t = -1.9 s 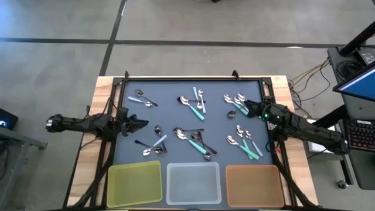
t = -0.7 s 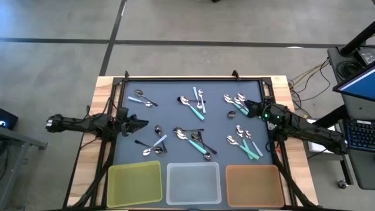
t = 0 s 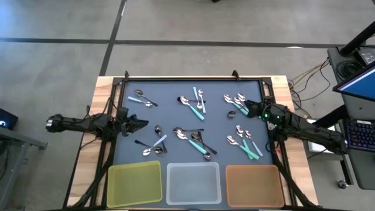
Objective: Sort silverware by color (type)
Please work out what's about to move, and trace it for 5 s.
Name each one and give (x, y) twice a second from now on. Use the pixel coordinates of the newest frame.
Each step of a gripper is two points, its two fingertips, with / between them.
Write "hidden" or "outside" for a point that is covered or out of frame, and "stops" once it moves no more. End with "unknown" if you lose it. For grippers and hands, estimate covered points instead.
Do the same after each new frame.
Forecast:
robot's right gripper: (243, 103)/(246, 103) (243, 103)/(246, 102) (243, 103)/(246, 103) (243, 103)/(246, 102) (241, 104)/(244, 103) (243, 115)/(246, 113) (249, 131)/(253, 130) (252, 136)/(256, 135) (253, 142)/(256, 139) stops

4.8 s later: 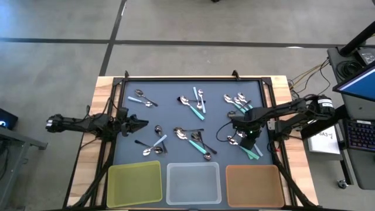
light blue handled spoon: (254, 143) (251, 141) (248, 139) (240, 141) (245, 166) (246, 186) (243, 189) stops
mint green handled spoon: (243, 147) (243, 147) (243, 147) (243, 147) (243, 147) (243, 147) (243, 147) (243, 147) (243, 147) (235, 146) (223, 145)
robot's right gripper: (253, 144)/(255, 140) (252, 142)/(254, 139) (247, 138)/(247, 138) (234, 131)/(234, 131) (241, 169)/(241, 168) (245, 183)/(246, 182) (242, 155)/(245, 152) (238, 143)/(241, 140) (240, 147)/(243, 143) (241, 147)/(243, 145) (237, 146)/(238, 146)

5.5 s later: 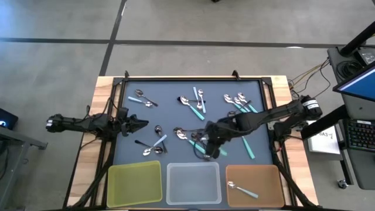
mint green handled spoon: (212, 144) (206, 153) (201, 163) (196, 172) stops
mint green handled spoon: (245, 142) (245, 142) (245, 142) (245, 142) (244, 142) (244, 142) (243, 143) (238, 142) (213, 143) (200, 171) (194, 188)
robot's right gripper: (207, 144)/(207, 143) (195, 171)/(195, 170) (192, 173)/(192, 168) (205, 139)/(207, 135) (232, 143)/(235, 139) (245, 142)/(249, 140) (241, 145)/(246, 143) (242, 145)/(242, 144) (206, 141)/(206, 141) (197, 176)/(196, 175) (196, 167)/(197, 162)

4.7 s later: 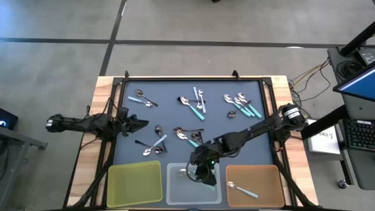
mint green handled spoon: (199, 180) (190, 193) stops
black spoon: (203, 143) (203, 143) (203, 143) (203, 143) (205, 144) (206, 142) (206, 141) (203, 141) (191, 138) (174, 124) (165, 111)
robot's left gripper: (148, 122)/(147, 124) (148, 122)/(147, 124) (148, 122)/(147, 124) (148, 122)/(147, 124) (148, 122)/(147, 124) (148, 122)/(147, 124) (148, 122)/(147, 124) (148, 120)/(147, 122) (147, 113)/(146, 113) (149, 117)/(148, 118) (148, 108)/(149, 110)
robot's right gripper: (196, 179)/(195, 175) (201, 150)/(203, 145) (206, 144)/(207, 141) (206, 144)/(208, 141) (205, 145)/(207, 142) (207, 147)/(209, 144) (208, 144)/(208, 144) (205, 144)/(205, 144) (192, 141)/(192, 141) (175, 125)/(175, 125) (167, 112)/(167, 112)

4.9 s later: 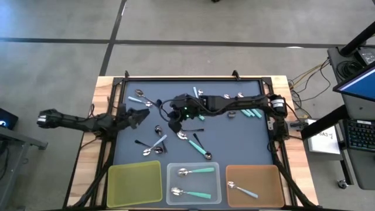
black spoon: (166, 112) (161, 107) (161, 107) (159, 110) (159, 111) (160, 118) (158, 129) (141, 156) (129, 178) (132, 176) (133, 175)
robot's left gripper: (149, 109)/(149, 112) (151, 109)/(151, 111) (155, 105)/(157, 109) (160, 106)/(162, 108) (161, 107)/(161, 107) (161, 108)/(161, 108) (165, 126)/(165, 126) (148, 158)/(148, 158) (133, 178)/(133, 178) (130, 179)/(131, 181) (143, 158)/(144, 162)
robot's right gripper: (168, 114)/(168, 114) (161, 110)/(161, 110) (161, 109)/(161, 109) (160, 112)/(160, 112) (161, 112)/(161, 112) (164, 113)/(167, 109) (180, 113)/(183, 109) (186, 120)/(188, 116) (187, 125)/(189, 120) stops

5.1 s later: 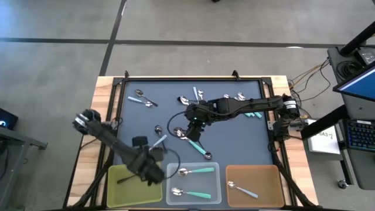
light blue handled spoon: (155, 145) (155, 145) (155, 145) (154, 144) (159, 142) (165, 135) (170, 125) (175, 118) (180, 114) (185, 111) (213, 129)
robot's left gripper: (146, 153)/(147, 158) (159, 139)/(160, 143) (156, 142)/(158, 145) (155, 143)/(157, 146) (160, 142)/(160, 142) (172, 134)/(173, 134) (172, 121)/(173, 121) (173, 118)/(174, 119) (175, 117)/(176, 117) (175, 116)/(176, 117) (172, 117)/(174, 120)
robot's right gripper: (189, 126)/(191, 121) (195, 126)/(197, 121) (198, 125)/(200, 121) (198, 126)/(200, 121) (204, 136)/(206, 131) (196, 130)/(200, 126) (177, 118)/(181, 115) (173, 113)/(177, 109) (173, 112)/(176, 108) (174, 108)/(175, 108) (207, 122)/(208, 121)

